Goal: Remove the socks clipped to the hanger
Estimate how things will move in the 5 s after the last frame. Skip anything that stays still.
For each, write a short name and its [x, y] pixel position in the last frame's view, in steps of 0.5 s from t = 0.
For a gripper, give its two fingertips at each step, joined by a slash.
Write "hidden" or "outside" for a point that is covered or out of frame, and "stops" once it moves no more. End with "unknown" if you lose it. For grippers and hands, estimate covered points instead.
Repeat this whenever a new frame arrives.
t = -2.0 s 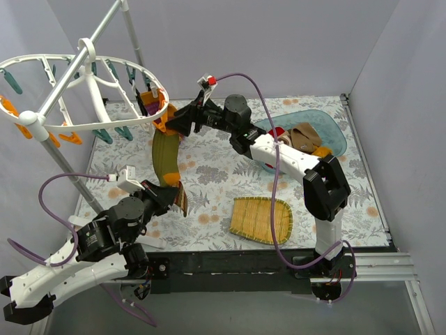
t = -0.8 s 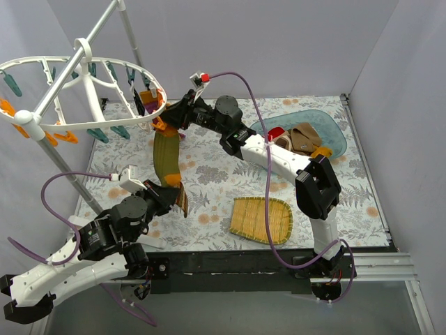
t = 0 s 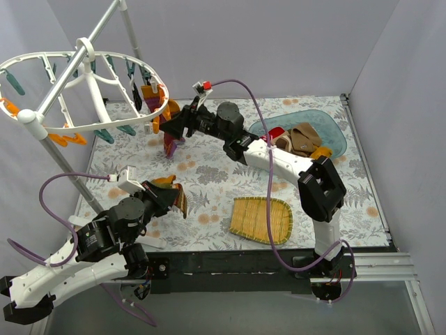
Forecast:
olive green sock: [174, 193] [176, 194] [177, 193] [180, 190] [185, 186] [197, 185] [252, 138] [302, 121] [296, 131] [286, 143] [284, 144]
robot's left gripper: [176, 190]/[177, 189] [176, 189]/[177, 189] [176, 188]/[177, 187] [182, 185]/[183, 185] [183, 182]/[186, 181] [171, 176]/[188, 170] [173, 175]/[189, 169] [183, 175]/[200, 171] [187, 174]/[206, 171] [186, 173]/[204, 170] [184, 173]/[202, 169]
robot's right gripper: [158, 125]/[167, 117] [183, 146]/[192, 137] [198, 198]/[203, 185] [181, 209]/[194, 192] [188, 186]/[188, 186] [200, 172]/[200, 172] [261, 123]/[261, 123] [317, 102]/[317, 102] [309, 110]/[309, 110] [273, 141]/[280, 141] [276, 130]/[291, 131]

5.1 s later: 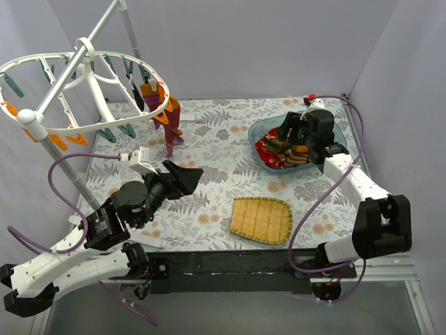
maroon sock with orange heel: [171, 126] [171, 126] [171, 126] [171, 126] [175, 126] [189, 126] [191, 135] [184, 148] [178, 155] [173, 159] [170, 161]
maroon striped sock with purple heel: [158, 112] [158, 112] [158, 112] [158, 112] [159, 111] [164, 106] [169, 109] [163, 115] [165, 119] [167, 121] [167, 123]
white round clip hanger: [82, 92] [82, 92] [82, 92] [82, 92] [83, 92] [90, 94] [91, 94] [88, 94] [86, 93] [84, 90] [83, 89]
black and white socks: [140, 96] [140, 96] [140, 96] [140, 96] [140, 95] [143, 91] [152, 96] [154, 100] [158, 102] [161, 100] [161, 97]
robot's left gripper: [184, 173]/[202, 169] [173, 168]/[190, 162] [158, 164]/[177, 158] [158, 165]/[177, 158] [161, 166]/[181, 160] [163, 185]/[184, 179] [165, 186]/[185, 181] [166, 186]/[185, 181] [168, 187]/[186, 182] [175, 184]/[177, 184] [173, 187]/[174, 187]
robot's right gripper: [277, 130]/[291, 131] [232, 129]/[244, 124] [179, 129]/[189, 121] [165, 127]/[175, 119] [172, 128]/[172, 128] [187, 119]/[187, 119] [187, 147]/[187, 147] [179, 167]/[179, 167] [172, 171]/[172, 171] [169, 177]/[169, 177] [170, 173]/[173, 166]

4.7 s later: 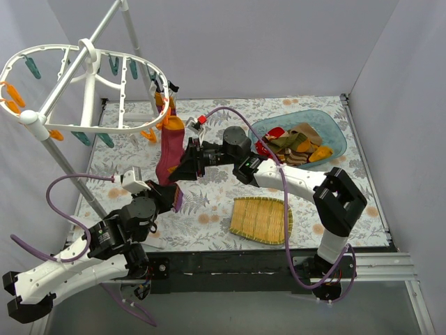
maroon sock with orange heel: [171, 161] [169, 161] [169, 161] [170, 162] [170, 162] [170, 162] [173, 176] [178, 195] [178, 190] [194, 182] [243, 160]
maroon striped sock with purple heel: [167, 121] [168, 124] [169, 125] [169, 126] [169, 126] [169, 126] [168, 127] [168, 128] [171, 124] [166, 117] [163, 112]
black and white socks: [162, 98] [161, 97] [160, 97] [160, 98] [160, 97] [160, 97] [157, 100] [156, 103] [161, 96] [156, 93] [152, 94]
robot's left gripper: [173, 186]/[174, 185] [173, 188]/[174, 187] [176, 187]/[178, 187] [178, 188]/[179, 188] [178, 187]/[179, 187] [178, 187]/[179, 186] [178, 187]/[180, 186] [178, 187]/[180, 186] [178, 187]/[180, 186] [192, 179]/[194, 179] [245, 154]/[247, 154]
robot's right gripper: [168, 176]/[169, 172] [175, 161]/[179, 153] [177, 123]/[178, 117] [173, 118]/[173, 111] [167, 115]/[167, 108] [160, 115]/[160, 107] [159, 109]/[159, 109] [161, 118]/[161, 111] [169, 129]/[171, 120] [200, 139]/[210, 131] [278, 127]/[298, 126]

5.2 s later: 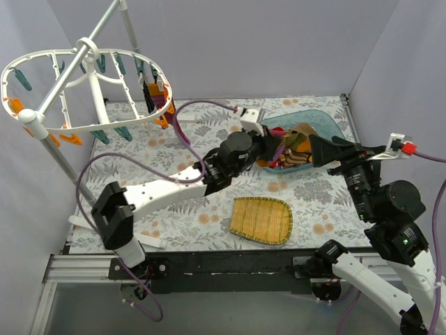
maroon sock with orange heel: [274, 147] [295, 141] [300, 141] stops
maroon striped sock with purple heel: [162, 111] [160, 110] [158, 106] [155, 106] [155, 106] [154, 105] [155, 106] [157, 107] [159, 109] [165, 117] [172, 119]
black and white socks: [150, 96] [142, 94] [139, 93] [135, 96] [135, 95] [135, 95] [136, 95] [138, 94] [140, 94] [140, 98] [155, 88]
robot's left gripper: [278, 138]/[280, 138] [303, 137]/[304, 137] [291, 152]/[294, 152] [285, 145]/[294, 147] [258, 164]/[267, 167] [208, 193]/[218, 192] [185, 203]/[196, 199] [173, 198]/[183, 193] [165, 198]/[176, 192] [166, 197]/[176, 192] [164, 191]/[174, 186]
robot's right gripper: [310, 133]/[331, 135] [324, 140]/[346, 144] [304, 143]/[328, 146] [294, 143]/[317, 145] [259, 142]/[281, 140] [223, 131]/[237, 125] [177, 111]/[187, 102] [167, 121]/[178, 113] [158, 119]/[169, 112] [170, 120]/[170, 120] [175, 118]/[175, 118]

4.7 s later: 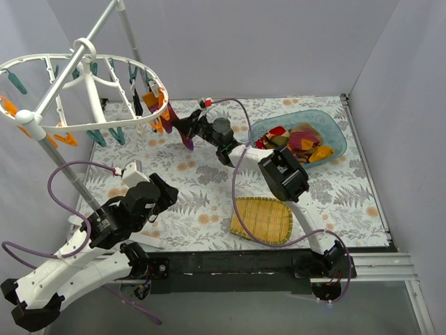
maroon striped sock with purple heel: [168, 120] [173, 123] [172, 144] [173, 154] [171, 157] [168, 158] [166, 158] [167, 159] [168, 160] stops
white round clip hanger: [79, 93] [97, 89] [88, 89] [94, 86] [94, 86] [92, 86] [89, 86] stops
black and white socks: [139, 100] [168, 81] [165, 98] [180, 111] [183, 114] [182, 115] [179, 115] [177, 115] stops
robot's left gripper: [166, 195]/[176, 189] [163, 189]/[174, 183] [164, 186]/[175, 179] [170, 182]/[183, 176] [174, 183]/[190, 178] [175, 183]/[186, 179] [178, 179]/[179, 179] [178, 183]/[180, 182] [179, 185]/[181, 185] stops
robot's right gripper: [173, 121]/[173, 121] [175, 128]/[175, 128] [175, 154]/[175, 154] [173, 168]/[173, 168] [165, 168]/[165, 168] [163, 171]/[163, 171] [162, 173]/[162, 173] [162, 172]/[168, 165] [182, 140]/[189, 135] [166, 119]/[173, 114] [160, 119]/[166, 115]

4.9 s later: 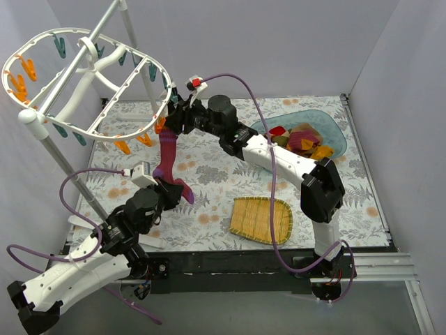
maroon striped sock with purple heel: [169, 163] [169, 163] [170, 163] [177, 186] [182, 198] [188, 186] [225, 170] [261, 158] [280, 150] stops
black and white socks: [175, 117] [175, 117] [174, 117] [174, 119] [177, 116] [176, 113] [173, 110] [169, 103] [163, 95] [162, 93] [156, 92]
robot's left gripper: [181, 185]/[182, 185] [181, 186]/[183, 185] [181, 186]/[182, 185] [181, 187]/[182, 186] [181, 186]/[182, 186] [187, 182]/[188, 182] [228, 162]/[230, 162] [281, 136]/[283, 137] [283, 145]/[284, 145] [279, 146]/[284, 147] [266, 144]/[281, 147]
robot's right gripper: [161, 121]/[168, 116] [157, 117]/[163, 113] [157, 113]/[161, 110] [158, 113]/[161, 112] [162, 124]/[175, 115] [203, 144]/[218, 136] [268, 146]/[285, 142] [307, 148]/[326, 152] [319, 152]/[338, 159] [318, 154]/[337, 160] [302, 154]/[322, 159]

